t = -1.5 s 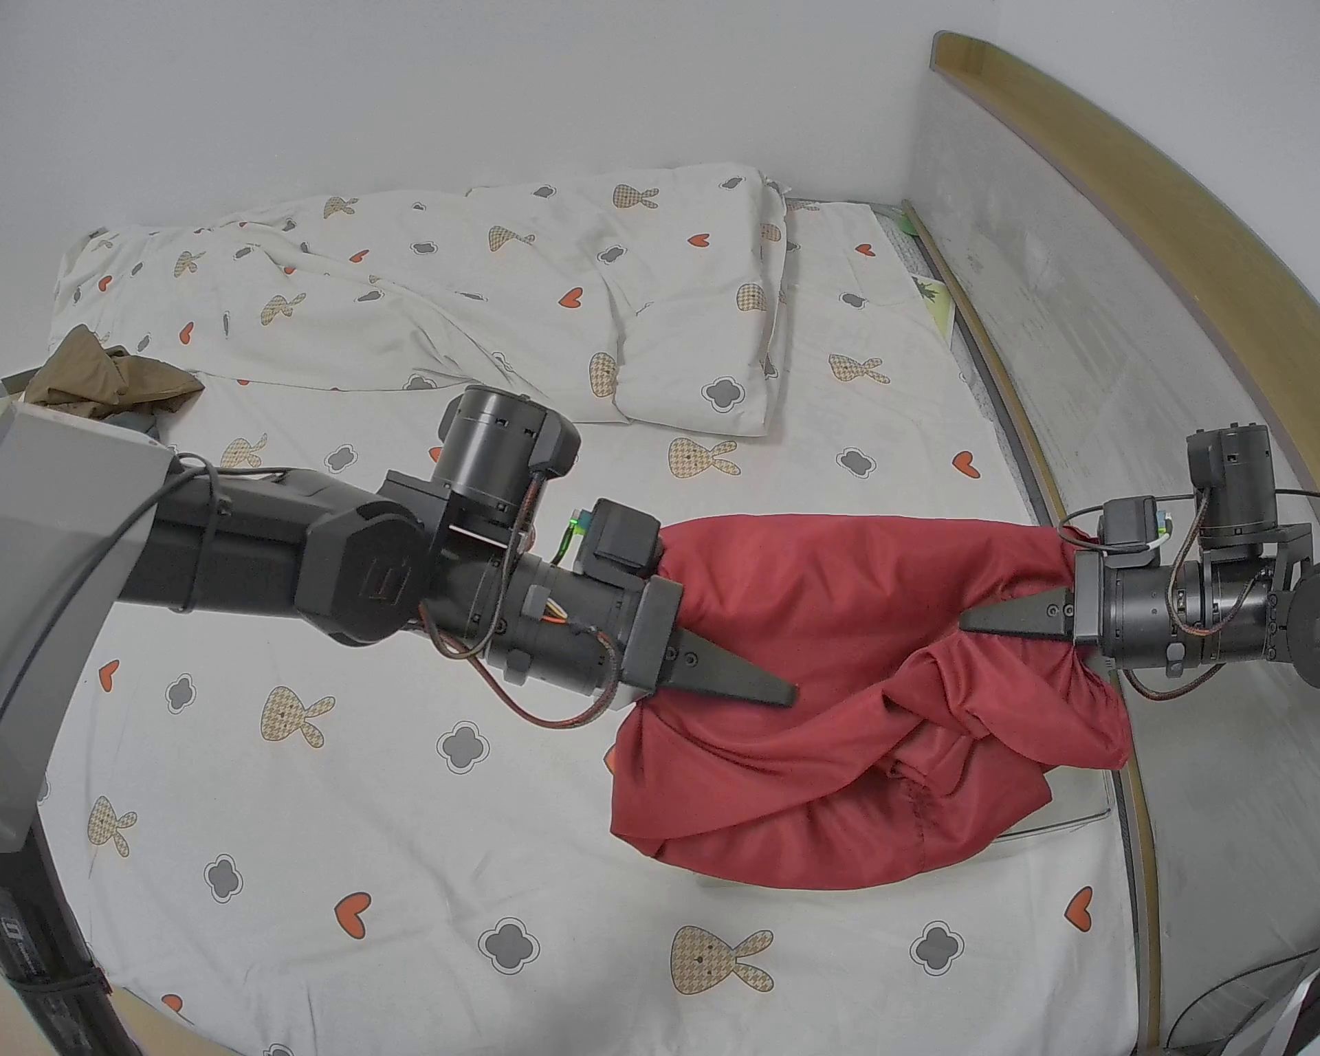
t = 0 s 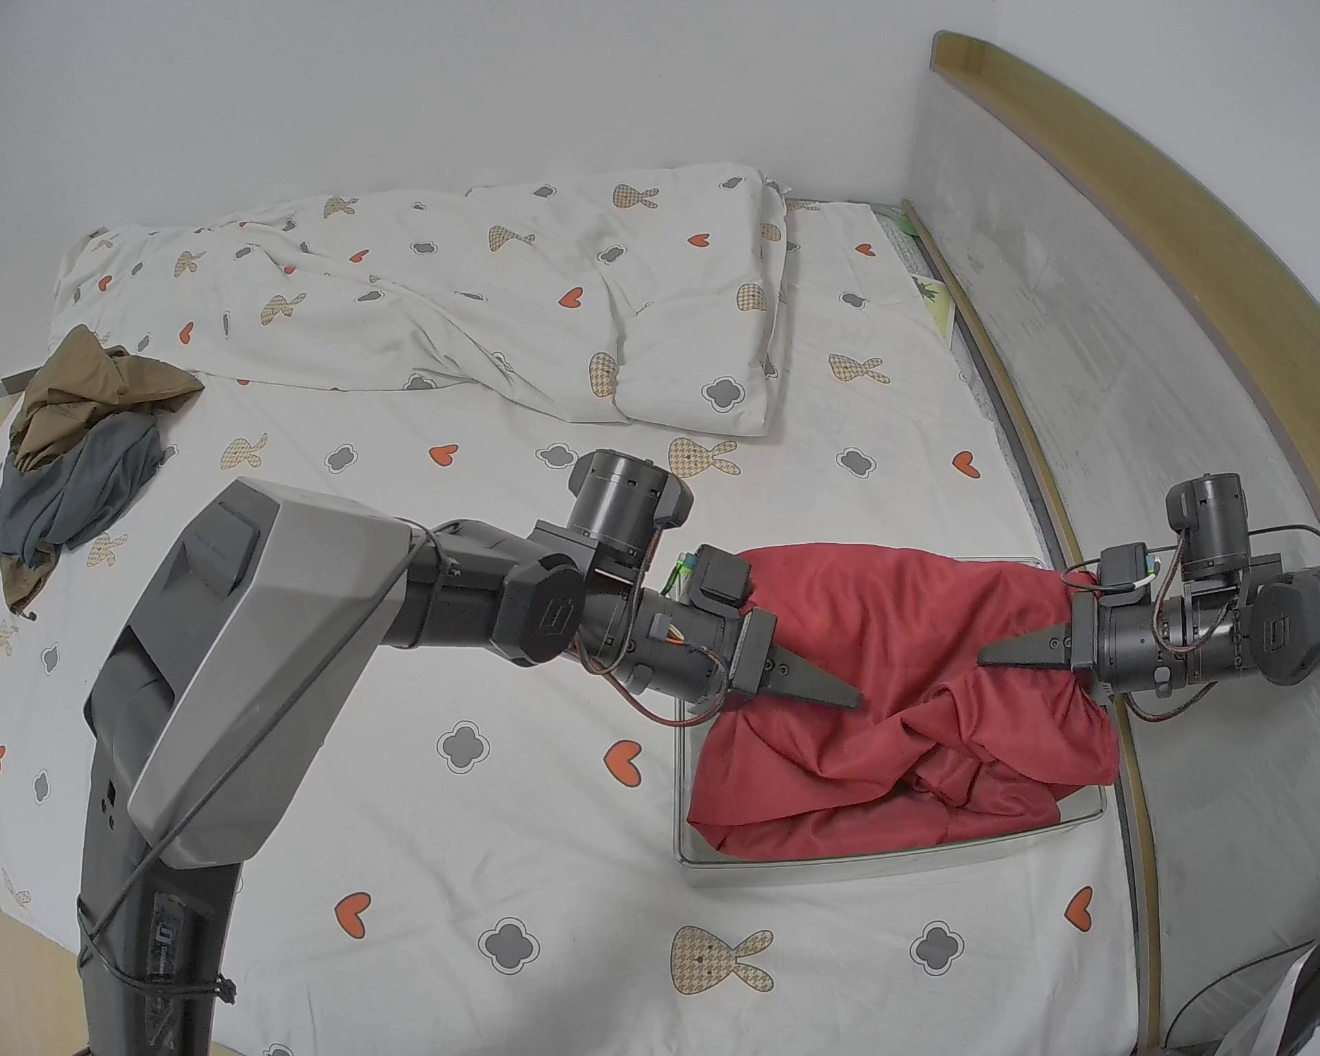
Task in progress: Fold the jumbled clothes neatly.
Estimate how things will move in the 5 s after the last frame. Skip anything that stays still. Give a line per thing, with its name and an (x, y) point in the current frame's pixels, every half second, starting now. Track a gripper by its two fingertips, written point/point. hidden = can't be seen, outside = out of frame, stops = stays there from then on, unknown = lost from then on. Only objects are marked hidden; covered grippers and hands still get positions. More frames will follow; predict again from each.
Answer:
robot's left gripper: (833, 701)/(855, 693) (816, 700)/(876, 681) (793, 686)/(877, 675) (790, 659)/(894, 669) (784, 643)/(896, 657) (783, 595)/(903, 606) (772, 557)/(901, 565) (805, 615)/(924, 625) (802, 648)/(915, 660) (797, 661)/(903, 672) (792, 628)/(906, 637)
robot's right gripper: (982, 649)/(993, 658) (965, 637)/(1006, 671) (963, 640)/(1005, 672) (963, 644)/(1005, 676) (962, 645)/(1005, 677) (962, 645)/(1005, 677) (963, 644)/(1005, 676) (975, 638)/(1023, 668) (1007, 625)/(1057, 652) (1056, 581)/(1099, 610) (1084, 574)/(1118, 598)

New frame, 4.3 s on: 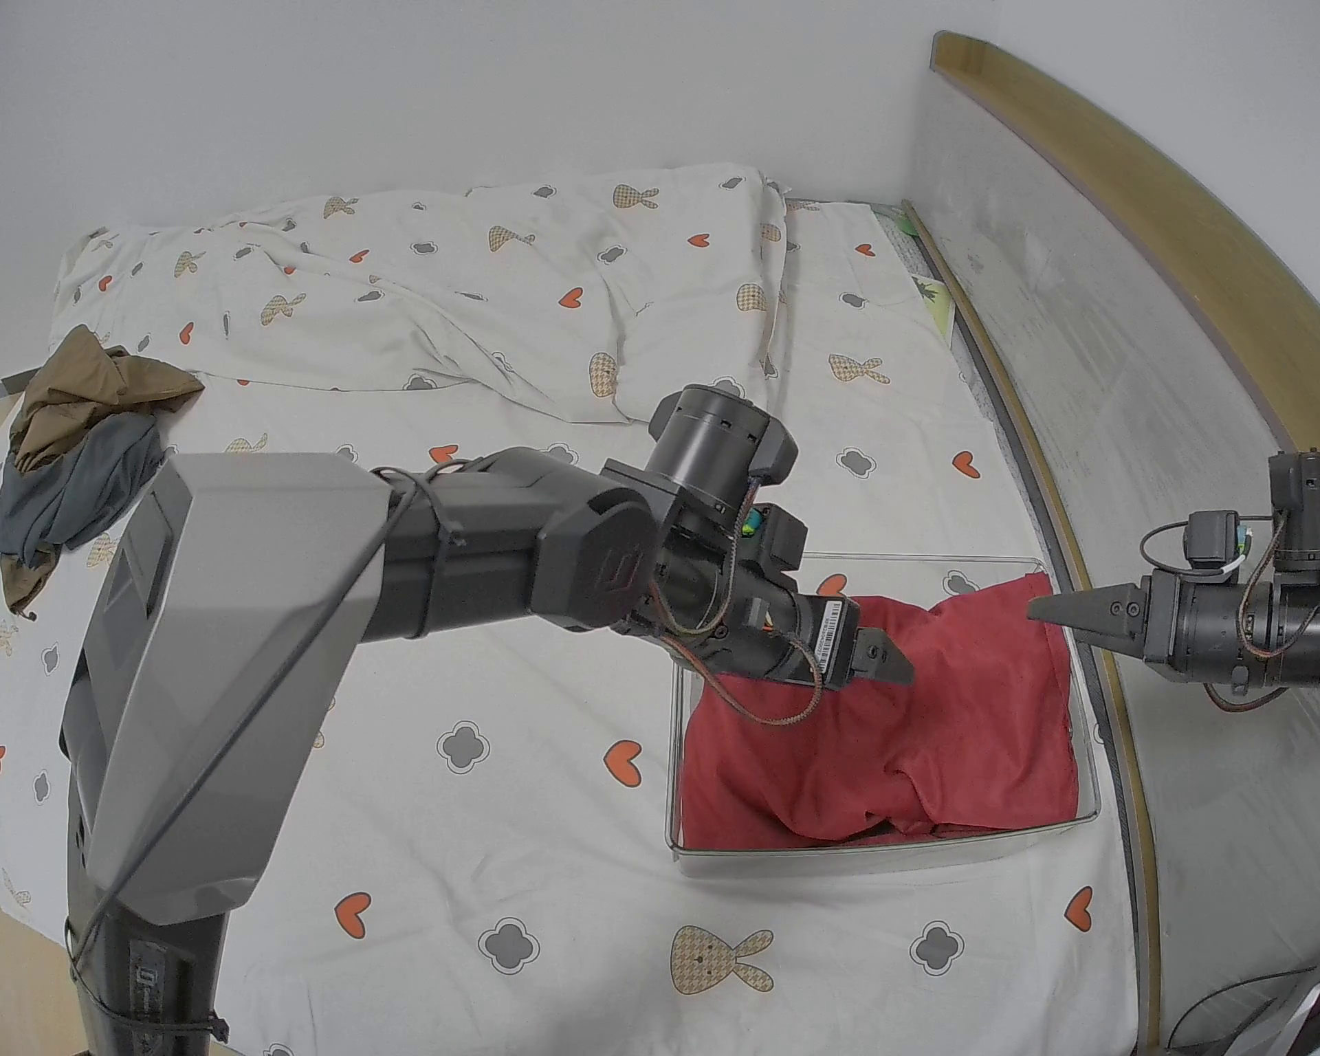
robot's left gripper: (799, 657)/(907, 669) (795, 657)/(903, 668) (700, 579)/(840, 585) (232, 723)/(348, 762) (81, 913)/(180, 970) (79, 976)/(163, 1012) (67, 994)/(139, 1004) (37, 879)/(122, 918) (47, 891)/(133, 927) (59, 892)/(151, 942) (58, 888)/(157, 946)
robot's right gripper: (1035, 601)/(1082, 628) (1065, 583)/(1104, 610) (1126, 633)/(1152, 635) (1138, 894)/(1176, 814) (1139, 1014)/(1191, 911) (1171, 1000)/(1233, 892) (1177, 1001)/(1241, 890) (1194, 967)/(1258, 873) (1212, 934)/(1277, 857) (1234, 898)/(1301, 844) (1236, 896)/(1306, 840)

